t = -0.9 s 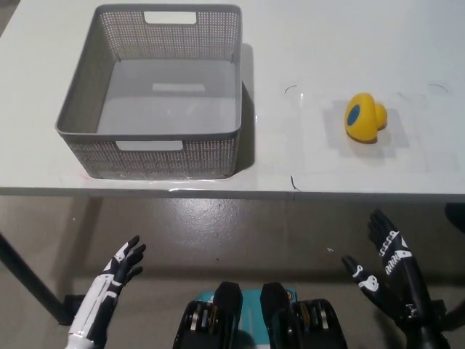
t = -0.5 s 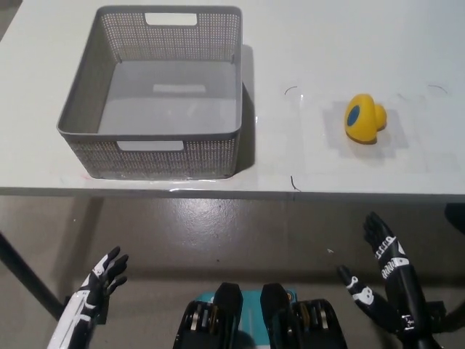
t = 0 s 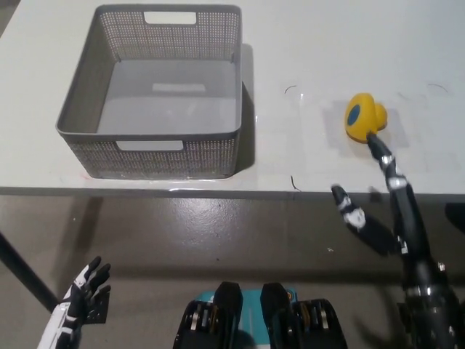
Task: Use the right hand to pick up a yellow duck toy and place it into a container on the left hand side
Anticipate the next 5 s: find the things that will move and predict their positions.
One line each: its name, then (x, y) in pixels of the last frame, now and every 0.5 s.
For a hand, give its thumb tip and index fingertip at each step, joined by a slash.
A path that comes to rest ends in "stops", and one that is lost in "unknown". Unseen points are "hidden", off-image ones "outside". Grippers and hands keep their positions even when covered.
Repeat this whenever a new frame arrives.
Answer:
yellow duck toy: (365, 118) (365, 118) (365, 118) (365, 118) (364, 117) (353, 119) (348, 121) (323, 105) hidden (133, 27) (161, 111)
left robot hand: (75, 286)/(100, 257) (67, 303)/(92, 274) (56, 313)/(81, 282) (43, 318)/(69, 288) (35, 322)/(60, 291) (11, 326)/(36, 292) (0, 334)/(15, 288) (0, 339)/(7, 287) (0, 340)/(7, 288) (1, 332)/(22, 290) (8, 324)/(31, 292)
right robot hand: (335, 187)/(370, 135) (328, 117)/(358, 69) (332, 69)/(358, 26) (345, 88)/(370, 51) (337, 117)/(363, 83) (330, 128)/(344, 91) (329, 129)/(339, 97) (304, 115)/(314, 82) outside (100, 21)/(101, 4) (116, 55)/(134, 10)

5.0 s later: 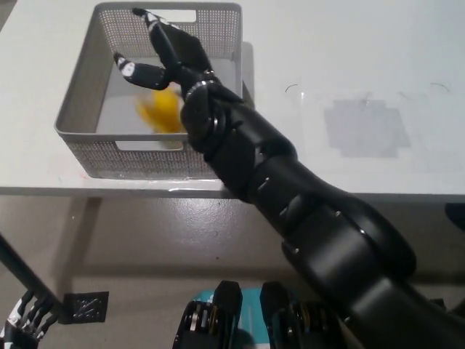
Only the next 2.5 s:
yellow duck toy: (161, 111) (143, 138) (152, 135) stops
left robot hand: (8, 324)/(31, 292) (9, 324)/(33, 292) (1, 339)/(33, 292) (3, 334)/(33, 289) (10, 308)/(45, 262) (33, 279)/(63, 236)
right robot hand: (116, 55)/(134, 10) (112, 65)/(143, 3) (124, 20)/(189, 0) (248, 162)/(286, 113) (317, 273)/(336, 225) (315, 269)/(329, 222)

